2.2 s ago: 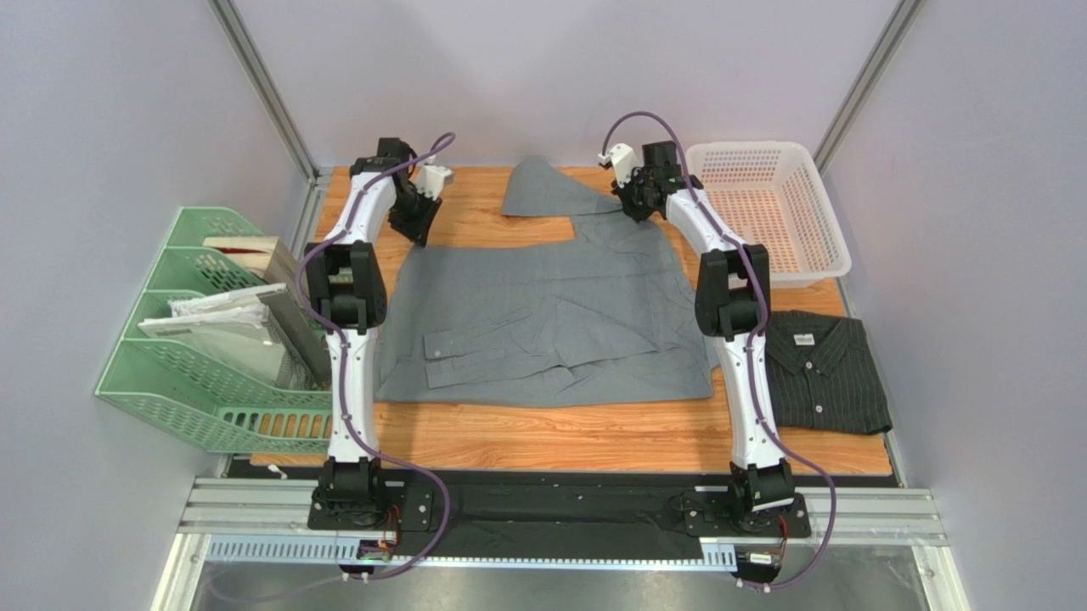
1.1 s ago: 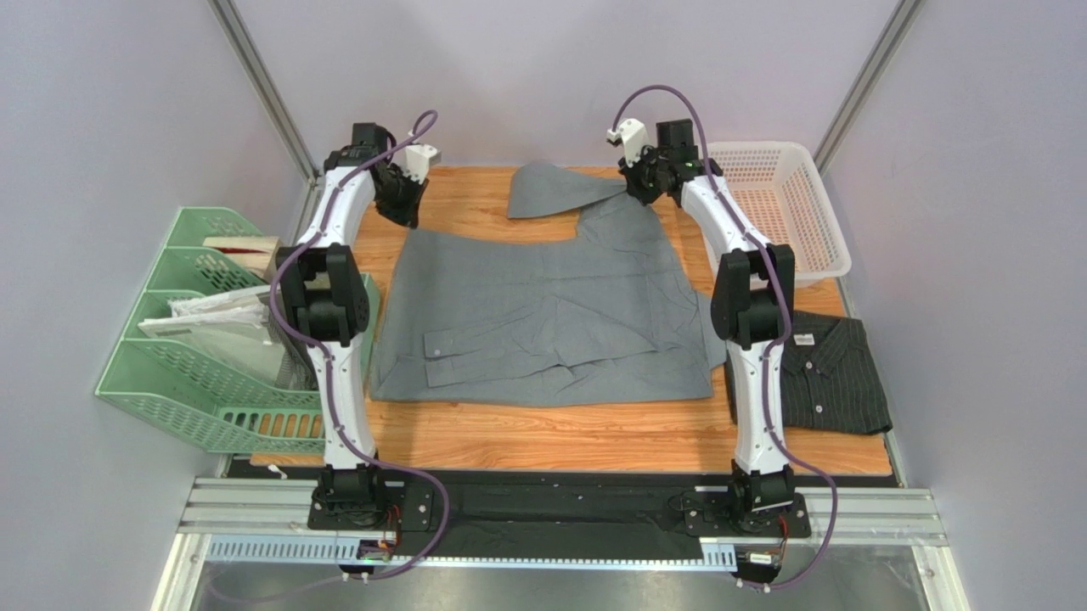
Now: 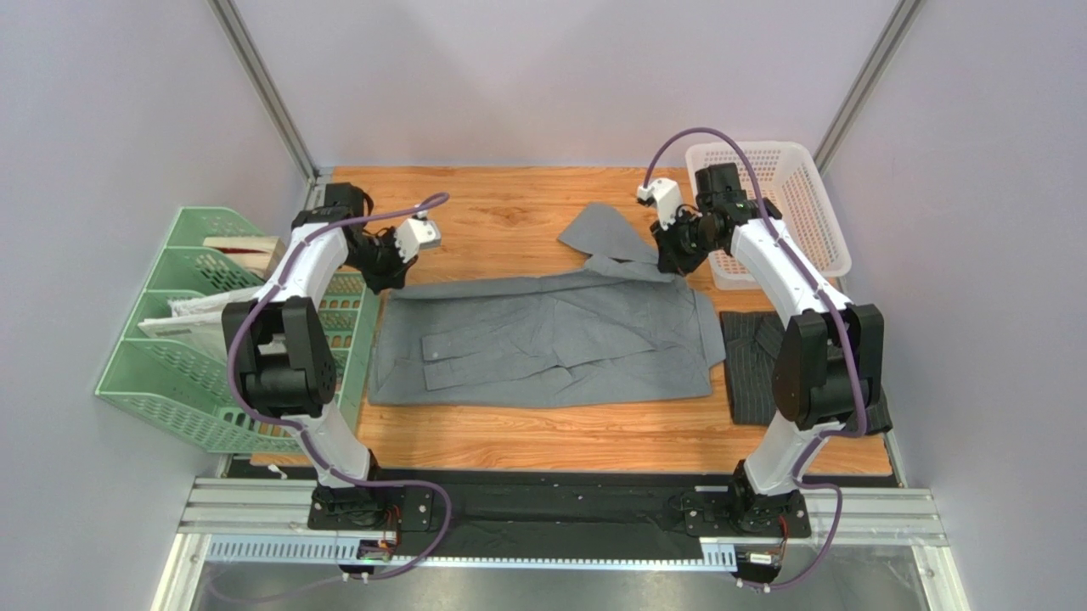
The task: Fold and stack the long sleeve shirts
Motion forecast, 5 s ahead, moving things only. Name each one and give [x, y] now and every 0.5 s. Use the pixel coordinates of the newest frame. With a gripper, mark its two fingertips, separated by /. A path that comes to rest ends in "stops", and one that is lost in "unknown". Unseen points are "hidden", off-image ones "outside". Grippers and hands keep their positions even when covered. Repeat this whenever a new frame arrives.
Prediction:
robot's left gripper: [403, 286]/[403, 286] [401, 302]/[401, 302] [393, 268]/[408, 295] [376, 212]/[414, 236] [367, 224]/[407, 247] [381, 222]/[418, 247] [409, 240]/[438, 269] [457, 306]/[474, 342] [478, 315]/[490, 354] [530, 320]/[541, 354] [604, 352]/[609, 383]
robot's right gripper: [661, 268]/[661, 268] [658, 308]/[658, 308] [647, 306]/[667, 285] [570, 255]/[594, 237] [583, 250]/[584, 250] [597, 227]/[597, 227] [605, 268]/[605, 268] [601, 335]/[601, 335] [597, 331]/[597, 331] [631, 318]/[635, 318] [644, 327]/[649, 327]

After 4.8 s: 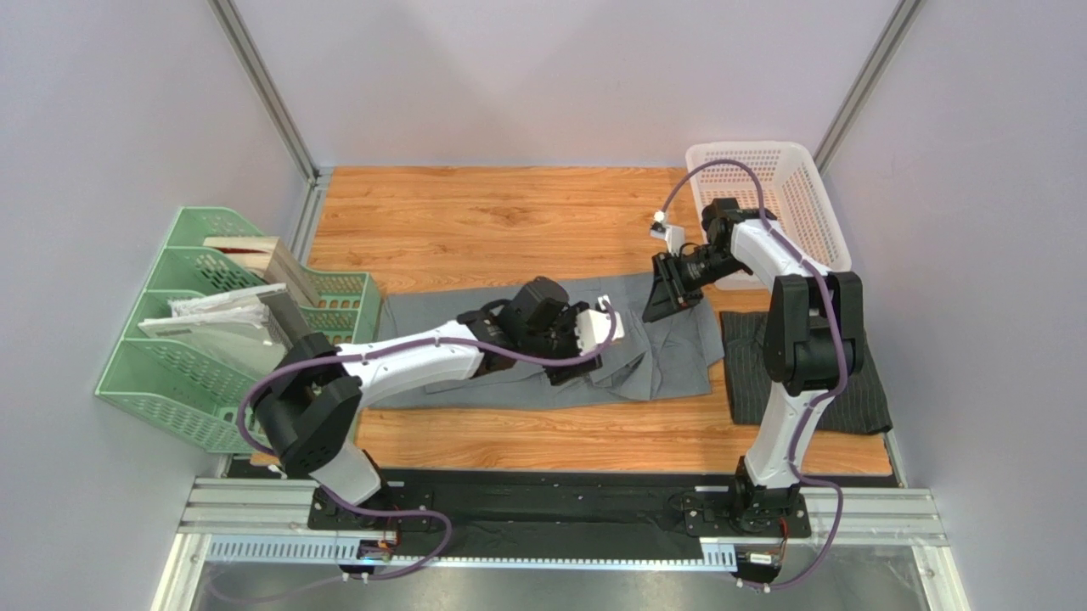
robot's left gripper: [580, 341]/[587, 371] [615, 355]/[620, 385] [609, 351]/[609, 351] [583, 378]/[583, 378] [567, 419]/[567, 419] [606, 413]/[606, 413] [638, 424]/[638, 424] [588, 323]/[588, 323] [493, 303]/[493, 303] [459, 312]/[459, 312] [419, 312]/[438, 320]
robot's right gripper: [643, 320]/[648, 319] [644, 326]/[649, 326] [645, 326]/[650, 326] [646, 318]/[651, 317] [628, 329]/[630, 327] [607, 330]/[609, 328] [595, 354]/[597, 353] [605, 330]/[616, 324] [629, 323]/[640, 317] [636, 330]/[645, 325] [636, 319]/[645, 314]

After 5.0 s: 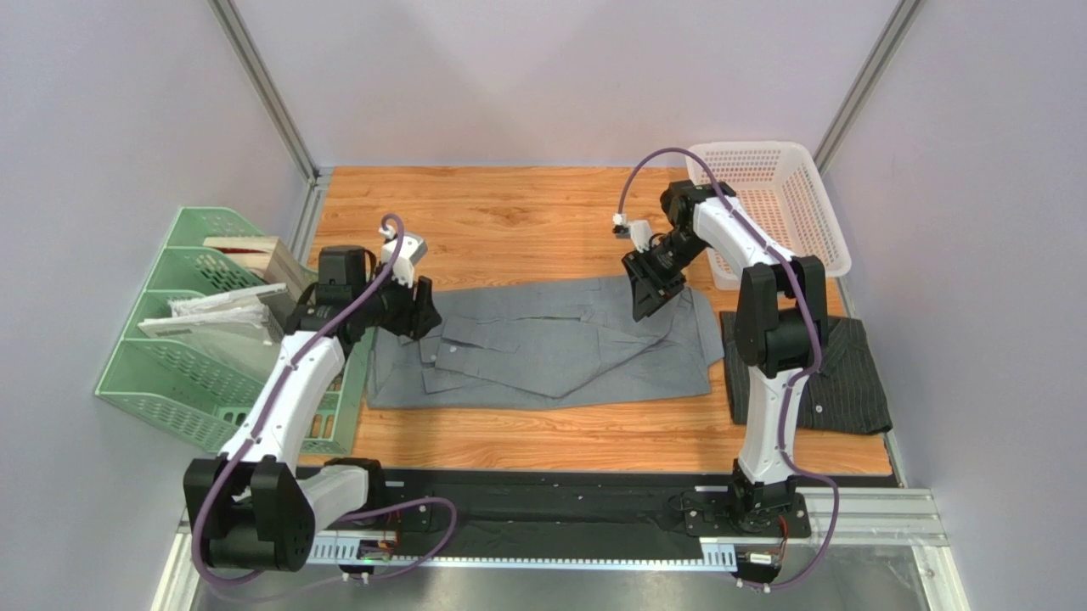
robot's left gripper: [420, 310]/[440, 319] [458, 322]/[472, 331] [453, 321]/[469, 330] [451, 322]/[466, 330] [452, 308]/[452, 308] [454, 304]/[467, 313] [473, 305]/[480, 316] [482, 314]/[488, 325] [483, 320]/[486, 326] [483, 317]/[483, 317] [455, 313]/[455, 313]
robot's right gripper: [636, 319]/[645, 315] [639, 344]/[645, 340] [640, 343]/[646, 338] [630, 314]/[636, 310] stops

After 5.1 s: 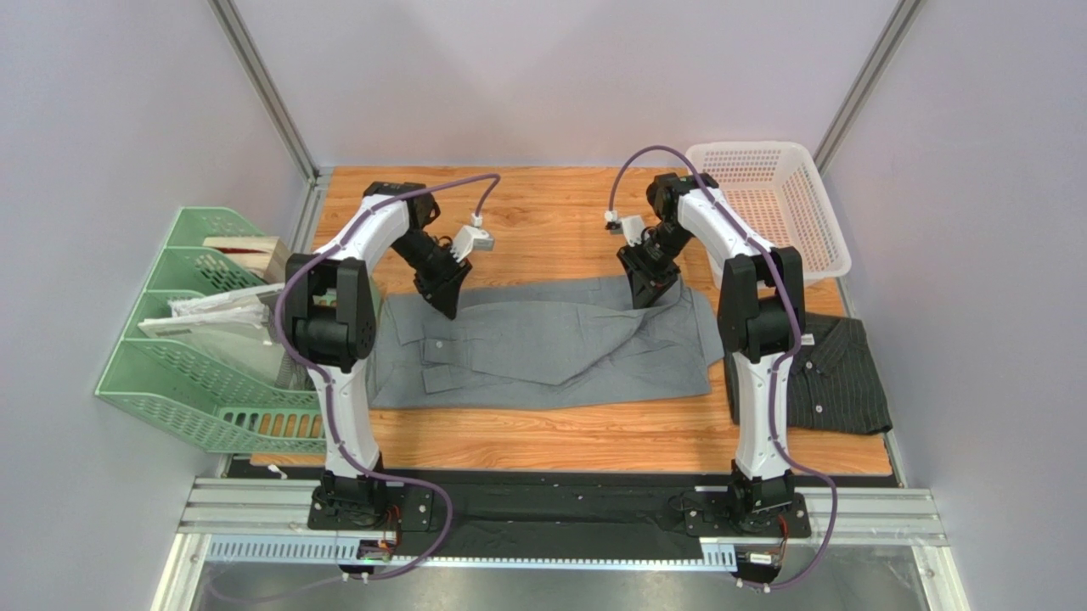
grey long sleeve shirt: [547, 345] [548, 347] [549, 348] [549, 348] [529, 312] [529, 302] [553, 316] [559, 322] [540, 314] [531, 311] [530, 311]
robot's left gripper: [453, 313]/[456, 318] [456, 308]/[463, 318] [459, 304]/[472, 318] [444, 250]/[471, 271] [412, 267]/[442, 289] [450, 325]/[453, 330] [509, 376]/[509, 376] [501, 278]/[501, 278] [441, 276]/[442, 277] [410, 264]/[445, 289] [453, 301]/[471, 318]
robot's right gripper: [637, 311]/[644, 308] [655, 333]/[657, 331] [657, 307]/[665, 301] [642, 343]/[646, 337] [624, 265]/[627, 259] [600, 209]/[614, 195] [655, 256]/[665, 251] [642, 273]/[646, 269] [608, 263]/[609, 257] [593, 207]/[600, 193] [603, 316]/[603, 315]

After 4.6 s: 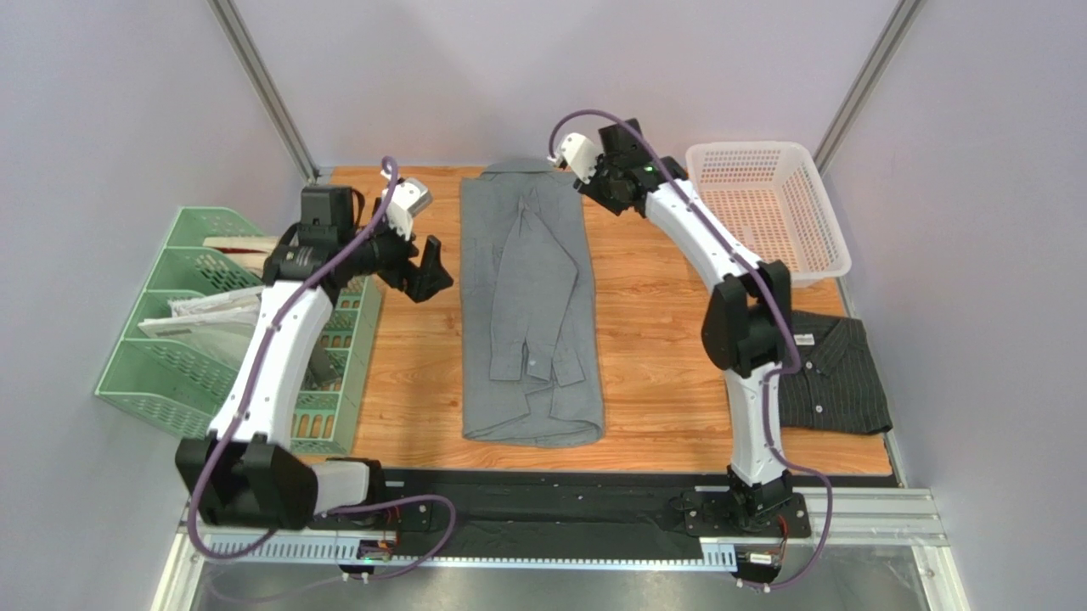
robot's left gripper: [421, 254]/[452, 280] [456, 312]/[474, 326] [479, 343]/[488, 349] [540, 399]/[548, 404] [547, 406]/[554, 408] [554, 405]/[561, 407] [547, 411]/[547, 411] [546, 407]/[556, 409] [553, 408]/[564, 410] [560, 409]/[560, 409] [550, 405]/[550, 405]
robot's right gripper: [606, 203]/[612, 193] [604, 336]/[604, 335] [599, 346]/[601, 344] [569, 299]/[571, 298] [573, 286]/[575, 285] stops

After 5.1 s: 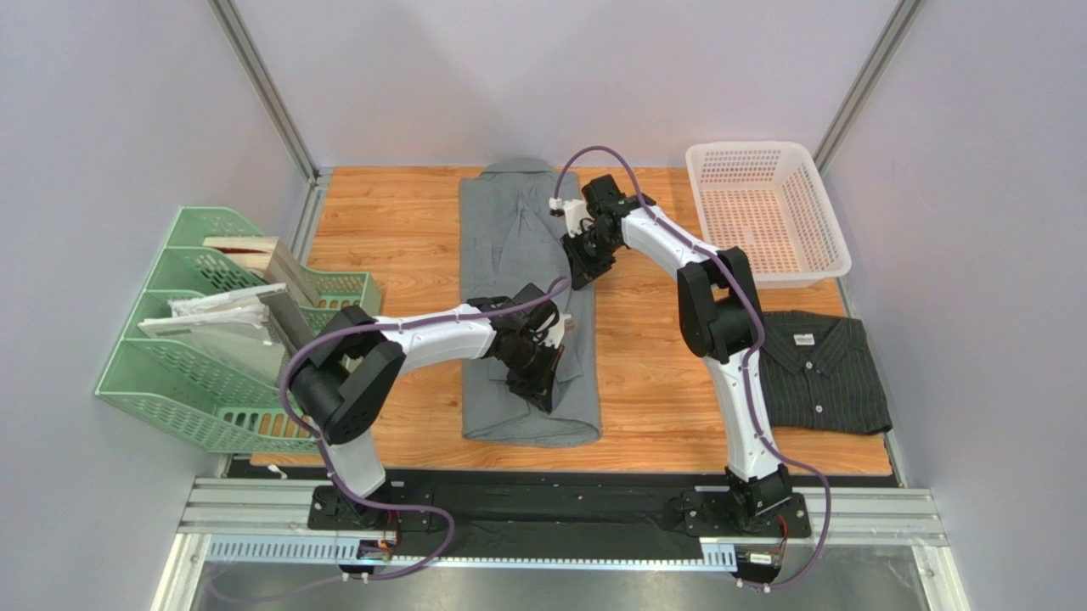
grey long sleeve shirt: [528, 311] [528, 311] [528, 311] [528, 312] [550, 310] [560, 305] stops
robot's left gripper: [550, 411]/[550, 411] [547, 416]/[553, 418] [490, 314]/[506, 320] [491, 295]/[502, 299] [517, 300]/[524, 303] [517, 275]/[533, 282] [496, 261]/[507, 313] [513, 382]/[502, 429] [527, 379]/[517, 412] [519, 396]/[519, 396] [518, 410]/[518, 410]
robot's right gripper: [576, 288]/[577, 287] [573, 289]/[577, 287] [576, 271]/[583, 266] [585, 300]/[591, 293] [614, 302]/[619, 297] [619, 291]/[630, 281] [634, 303]/[647, 250] [637, 457]/[619, 408] [603, 409]/[591, 370] [611, 391]/[611, 391] [617, 403]/[617, 403]

